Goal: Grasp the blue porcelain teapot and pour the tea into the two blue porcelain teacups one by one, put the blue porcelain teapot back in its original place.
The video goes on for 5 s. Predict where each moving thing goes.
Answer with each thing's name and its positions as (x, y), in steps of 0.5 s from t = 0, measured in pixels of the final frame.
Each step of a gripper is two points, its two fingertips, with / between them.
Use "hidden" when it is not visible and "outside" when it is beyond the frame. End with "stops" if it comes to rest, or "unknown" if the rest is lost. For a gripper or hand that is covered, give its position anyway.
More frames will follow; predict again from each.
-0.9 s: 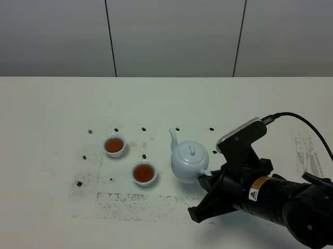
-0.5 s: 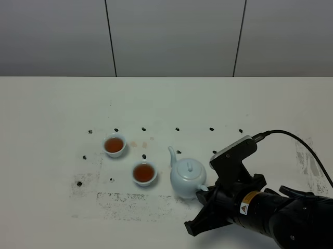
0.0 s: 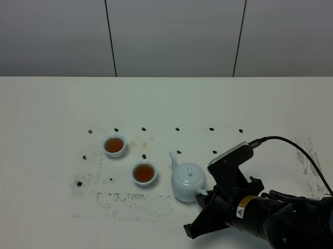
pale blue porcelain teapot: (188, 181) (182, 157) (201, 121) (233, 108) (246, 112) (244, 117) stops
black robot gripper: (198, 197)/(207, 192) (193, 171)/(201, 167) (210, 136)/(217, 132) (239, 120)/(245, 116) (250, 122)/(256, 119) (248, 127)/(254, 124) (248, 128)/(254, 125) (246, 129)/(256, 125) (245, 119)/(259, 114) (247, 106)/(260, 102) outside

